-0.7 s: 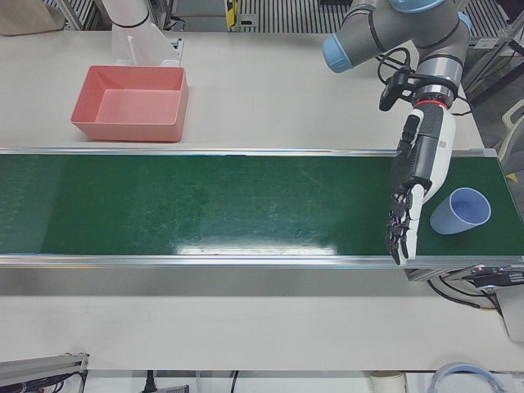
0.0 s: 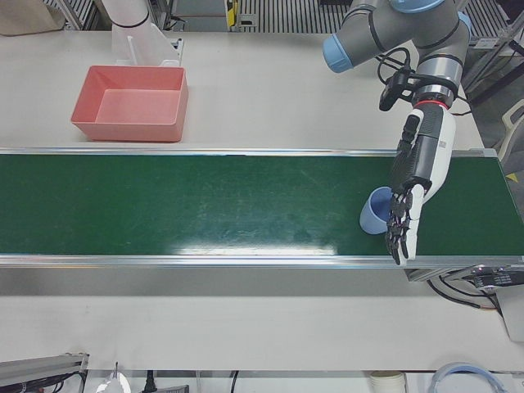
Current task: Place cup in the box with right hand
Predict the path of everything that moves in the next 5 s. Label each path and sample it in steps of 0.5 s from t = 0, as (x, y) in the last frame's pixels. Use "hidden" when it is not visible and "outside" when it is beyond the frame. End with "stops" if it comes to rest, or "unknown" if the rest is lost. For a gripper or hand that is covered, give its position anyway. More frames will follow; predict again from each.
blue plastic cup: (386, 210) (337, 210) (285, 209) (230, 209) (177, 209) (123, 209) (75, 209) (29, 209) (2, 210) hidden hidden

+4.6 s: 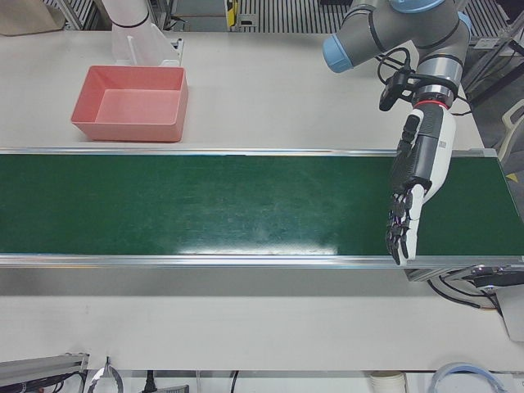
blue plastic cup: hidden hidden hidden hidden hidden hidden hidden (76, 54) (85, 68) (99, 87) (106, 97)

